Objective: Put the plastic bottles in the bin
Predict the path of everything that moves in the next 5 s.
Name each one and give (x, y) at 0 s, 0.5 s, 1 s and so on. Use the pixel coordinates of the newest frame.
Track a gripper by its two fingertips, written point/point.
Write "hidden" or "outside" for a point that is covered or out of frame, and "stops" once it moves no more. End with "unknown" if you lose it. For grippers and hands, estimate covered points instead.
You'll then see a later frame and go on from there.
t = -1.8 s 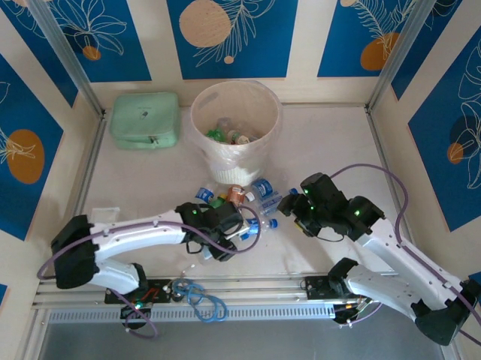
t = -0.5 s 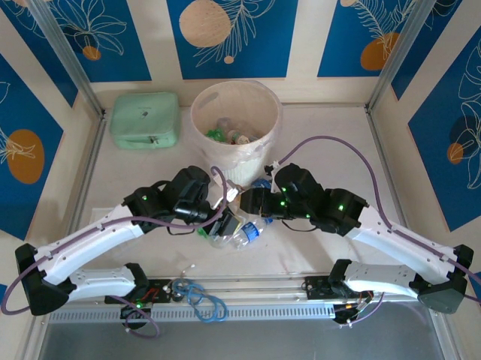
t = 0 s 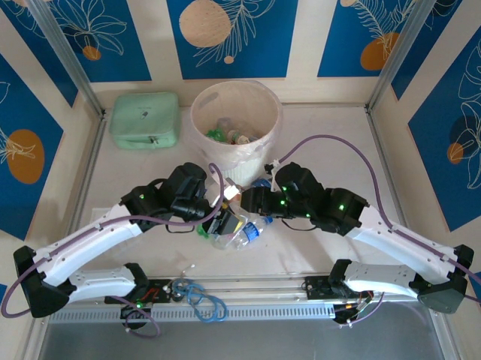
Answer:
clear bottle with red and blue label: (228, 225) (229, 223) (236, 162) (246, 107) (239, 119) (234, 125) stops
robot's left gripper: (233, 215)/(240, 223) (231, 210)/(242, 223) (182, 163)/(210, 174) (161, 187)/(187, 184) (165, 201)/(189, 196) (165, 202)/(187, 197) (172, 201)/(193, 196) (180, 201)/(201, 197) (187, 199)/(207, 195) (182, 205)/(200, 199) (180, 204)/(199, 197)
robot's right gripper: (242, 199)/(252, 201) (245, 198)/(250, 199) (258, 142)/(264, 144) (267, 88)/(272, 92) (244, 77)/(257, 85) (256, 123)/(271, 129) (271, 196)/(287, 200) (266, 201)/(281, 205) (264, 202)/(280, 206) stops

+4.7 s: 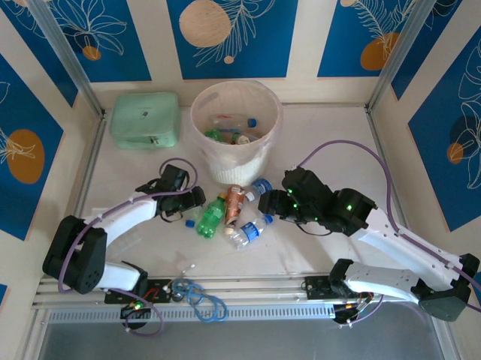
clear Pepsi bottle: (195, 209) (192, 207) (188, 205) (186, 186) (191, 175) (198, 168) (198, 164) (199, 161) (214, 136) (240, 100) (246, 102)
robot's left gripper: (179, 207)/(199, 199) (181, 204)/(197, 198) (179, 200)/(192, 195) (175, 179)/(186, 171) (187, 166)/(194, 156) (197, 161)/(200, 151) (200, 158)/(201, 149) (200, 157)/(200, 147) (191, 154)/(196, 138) (177, 168)/(193, 157) (174, 182)/(191, 172)
robot's right gripper: (263, 203)/(279, 207) (263, 204)/(280, 208) (262, 206)/(278, 210) (232, 203)/(248, 202) (212, 194)/(226, 194) (205, 190)/(219, 190) (202, 184)/(214, 184) (202, 183)/(208, 184) (210, 166)/(216, 166) (243, 126)/(249, 128) (249, 119)/(257, 123)

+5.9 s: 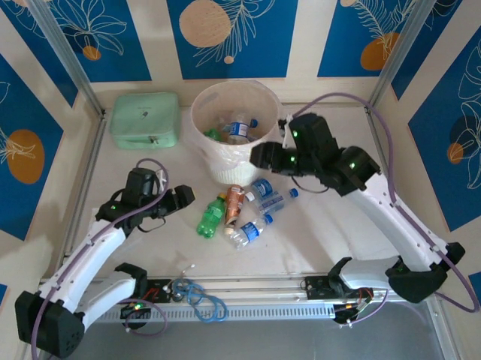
green bottle with yellow cap: (212, 216) (212, 216) (212, 216) (212, 216) (210, 215) (215, 209) (226, 203) (236, 199) (237, 199) (237, 194) (237, 173)
robot's left gripper: (177, 204)/(193, 196) (189, 216)/(209, 211) (194, 223)/(216, 223) (196, 226)/(216, 227) (197, 226)/(212, 226) (196, 224)/(209, 226) (217, 213)/(229, 218) (223, 209)/(233, 216) (224, 209)/(234, 216) (220, 206)/(237, 218) (196, 178)/(222, 186)
robot's right gripper: (253, 156)/(268, 159) (259, 187)/(273, 190) (261, 187)/(275, 191) (260, 186)/(275, 191) (261, 186)/(276, 191) (263, 181)/(278, 188) (255, 171)/(267, 178) (254, 172)/(265, 179) (248, 177)/(257, 182) (250, 178)/(256, 180) (261, 176)/(267, 178)

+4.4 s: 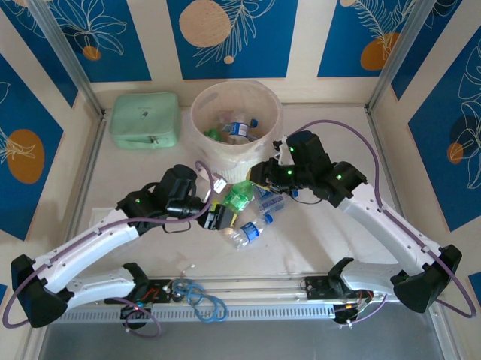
green bottle with yellow cap: (237, 199) (237, 177) (238, 155) (238, 133) (231, 127) (224, 120) stops
robot's left gripper: (223, 208)/(235, 217) (203, 183)/(226, 194) (180, 178)/(208, 180) (178, 192)/(202, 190) (181, 199)/(203, 196) (184, 200)/(207, 197) (189, 203)/(210, 200) (200, 208)/(217, 205) (210, 213)/(228, 211) (219, 213)/(238, 210) (220, 213)/(237, 211)
robot's right gripper: (250, 178)/(255, 180) (258, 176)/(263, 178) (267, 159)/(272, 161) (263, 110)/(268, 113) (251, 83)/(256, 87) (233, 80)/(244, 87) (242, 90)/(253, 96) (278, 148)/(289, 154) (289, 183)/(300, 190) (290, 184)/(301, 191) (291, 188)/(302, 196)

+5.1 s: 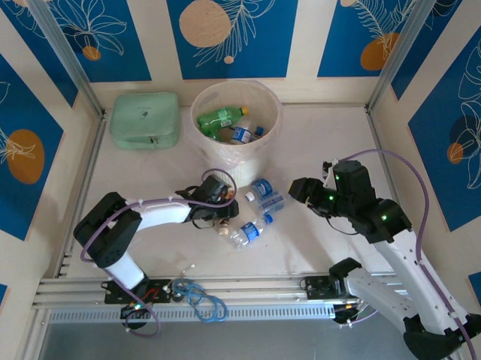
brown coffee bottle: (226, 208) (224, 208) (211, 197) (205, 176) (210, 165) (217, 161) (229, 144) (245, 120) (261, 96) (260, 107) (260, 119)
robot's left gripper: (220, 213)/(235, 211) (220, 215)/(232, 213) (206, 205)/(218, 204) (203, 179)/(215, 176) (214, 168)/(222, 161) (222, 168)/(227, 160) (226, 168)/(229, 160) (213, 168)/(225, 154) (185, 172)/(207, 166) (177, 184)/(202, 180) (177, 188)/(201, 185)
robot's right gripper: (291, 188)/(302, 196) (291, 189)/(302, 197) (277, 195)/(288, 200) (254, 195)/(266, 196) (221, 201)/(234, 198) (222, 193)/(236, 191) (221, 189)/(229, 188) (228, 180)/(236, 180) (254, 123)/(262, 126) (254, 115)/(263, 118) (253, 115)/(269, 120)

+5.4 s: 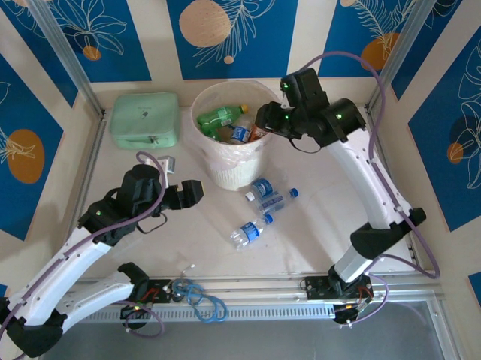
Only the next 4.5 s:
robot's left gripper: (178, 188)/(200, 186) (180, 192)/(200, 190) (182, 195)/(201, 193) (182, 194)/(202, 192) (185, 192)/(204, 189) (188, 193)/(207, 190) (190, 194)/(209, 191) (191, 194)/(210, 191) (191, 196)/(210, 193) (194, 189)/(215, 185)
robot's right gripper: (261, 120)/(274, 124) (264, 107)/(269, 109) (262, 110)/(265, 111) (270, 111)/(285, 115) (306, 175)/(317, 185) (299, 182)/(308, 192) (292, 184)/(302, 195) (291, 189)/(300, 199) (293, 193)/(297, 198) (302, 177)/(307, 182)

